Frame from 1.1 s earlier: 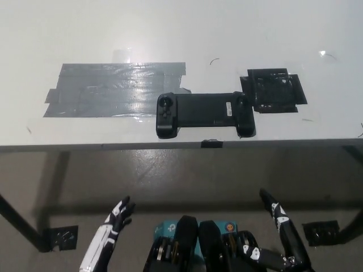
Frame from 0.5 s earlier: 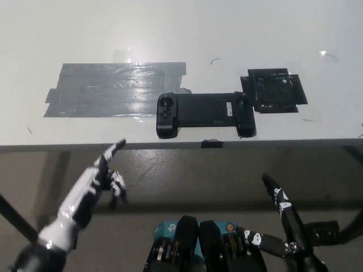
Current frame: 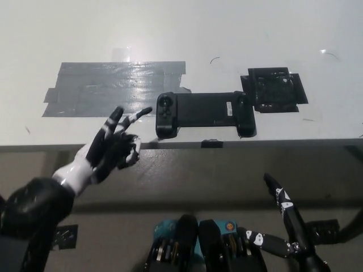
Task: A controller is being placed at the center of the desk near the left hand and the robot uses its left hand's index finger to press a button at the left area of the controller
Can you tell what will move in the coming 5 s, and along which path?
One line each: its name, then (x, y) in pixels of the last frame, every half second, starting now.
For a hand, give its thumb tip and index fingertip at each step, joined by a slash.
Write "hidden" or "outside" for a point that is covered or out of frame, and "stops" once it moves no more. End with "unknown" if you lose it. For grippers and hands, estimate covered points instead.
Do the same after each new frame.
left robot hand: (120, 108)/(151, 109) (144, 105)/(168, 126) (143, 99)/(163, 122) (141, 87)/(158, 111) (152, 77)/(163, 101) (161, 76)/(168, 99) (163, 76)/(169, 99) (162, 80)/(168, 102) (165, 87)/(168, 109) (164, 87)/(168, 109) (162, 86)/(166, 108)
right robot hand: (238, 230)/(265, 175) (237, 229)/(263, 173) (236, 228)/(262, 173) (235, 229)/(261, 173) (235, 230)/(260, 173) (235, 229)/(260, 173) (234, 228)/(260, 172) stops

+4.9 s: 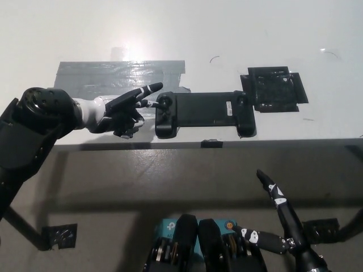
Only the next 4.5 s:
left robot hand: (162, 85)/(166, 107) (162, 88)/(167, 110) (164, 91)/(167, 110) (163, 91)/(167, 110) (160, 92)/(166, 112) (159, 94)/(166, 112) (156, 83)/(169, 101) (146, 55)/(173, 74) (112, 147)/(155, 147) (107, 223)/(138, 218)
right robot hand: (233, 228)/(258, 171) (233, 226)/(258, 169) (233, 223)/(258, 167) (233, 223)/(258, 166) (233, 221)/(258, 164) (233, 221)/(258, 164) (233, 221)/(258, 164) (233, 222)/(258, 165) (234, 235)/(256, 176) (234, 262)/(256, 203)

